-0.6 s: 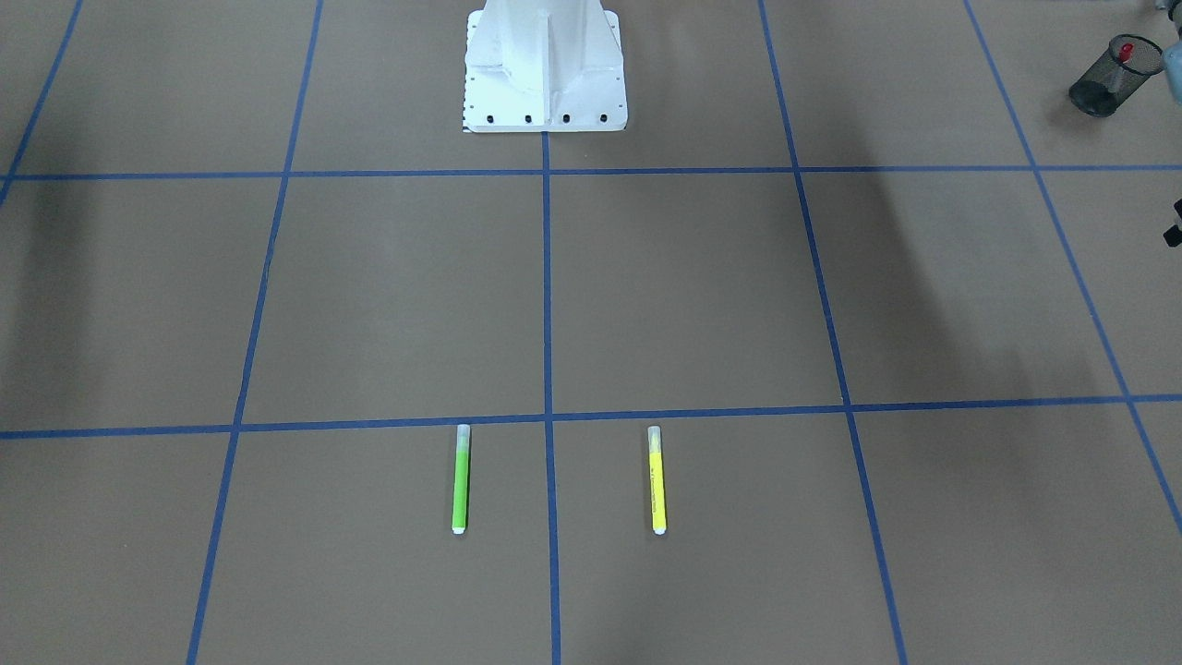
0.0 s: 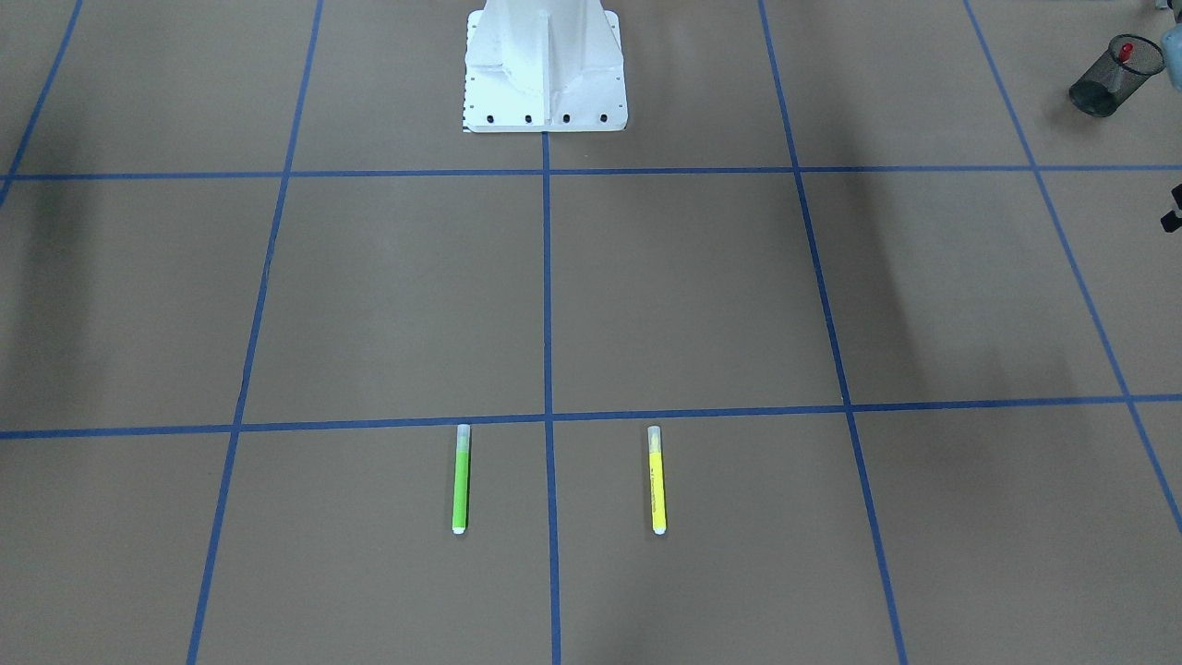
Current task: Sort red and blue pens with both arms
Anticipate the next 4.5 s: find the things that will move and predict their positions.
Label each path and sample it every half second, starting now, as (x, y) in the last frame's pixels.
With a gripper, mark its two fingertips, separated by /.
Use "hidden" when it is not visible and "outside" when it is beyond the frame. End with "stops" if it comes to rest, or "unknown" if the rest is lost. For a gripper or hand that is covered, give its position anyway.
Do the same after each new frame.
robot's left gripper: outside/(1159, 219) outside/(1179, 210) stops

